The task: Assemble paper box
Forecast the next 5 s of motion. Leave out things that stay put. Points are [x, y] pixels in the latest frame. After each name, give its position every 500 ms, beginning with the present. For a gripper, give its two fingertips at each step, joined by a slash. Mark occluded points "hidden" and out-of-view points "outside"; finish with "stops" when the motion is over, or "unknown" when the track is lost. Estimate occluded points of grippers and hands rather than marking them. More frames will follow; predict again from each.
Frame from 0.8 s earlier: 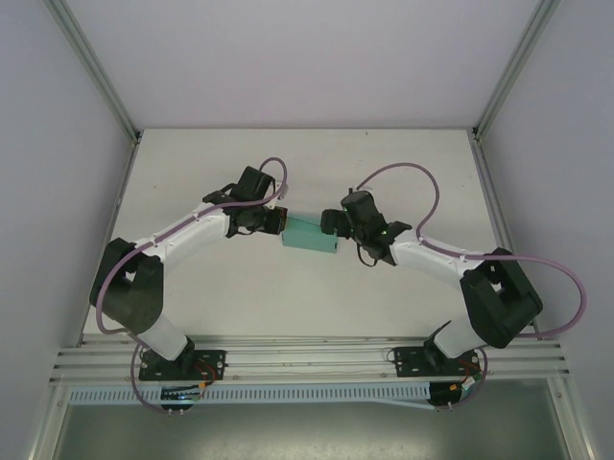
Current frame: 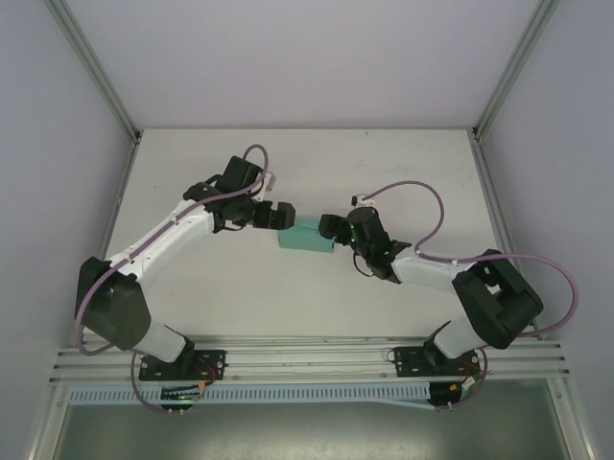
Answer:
robot's left gripper: [259, 215]/[290, 217] [263, 224]/[285, 219] [279, 226]/[285, 225] [282, 228]/[285, 227] [284, 226]/[286, 225] [277, 212]/[294, 211] [243, 183]/[273, 183] [226, 207]/[258, 205] [217, 208]/[250, 205] [209, 209]/[243, 206] [213, 214]/[246, 210]
robot's right gripper: [324, 216]/[350, 219] [323, 216]/[348, 218] [326, 217]/[343, 216] [331, 218]/[336, 217] [333, 214]/[337, 213] [324, 209]/[339, 207] [309, 201]/[332, 180] [300, 234]/[299, 203] [306, 237]/[305, 221] [309, 224]/[309, 211] [312, 215]/[311, 200]

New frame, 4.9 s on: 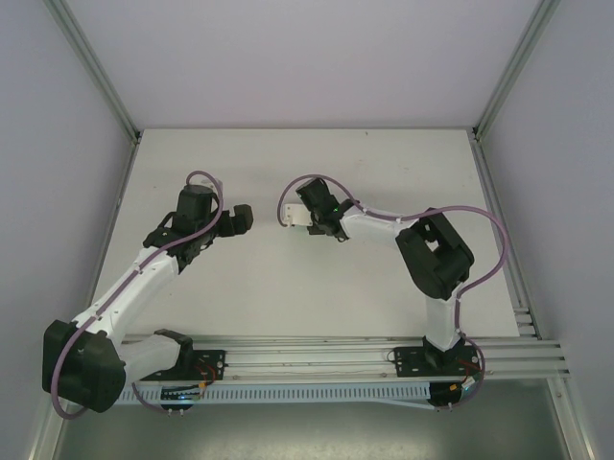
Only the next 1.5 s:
robot's left gripper: [212, 213]/[245, 210] [217, 216]/[249, 212] [215, 213]/[247, 209] [181, 206]/[215, 203]
robot's right gripper: [312, 214]/[311, 201] [317, 234]/[317, 202] [315, 230]/[322, 196] [395, 207]/[430, 203]

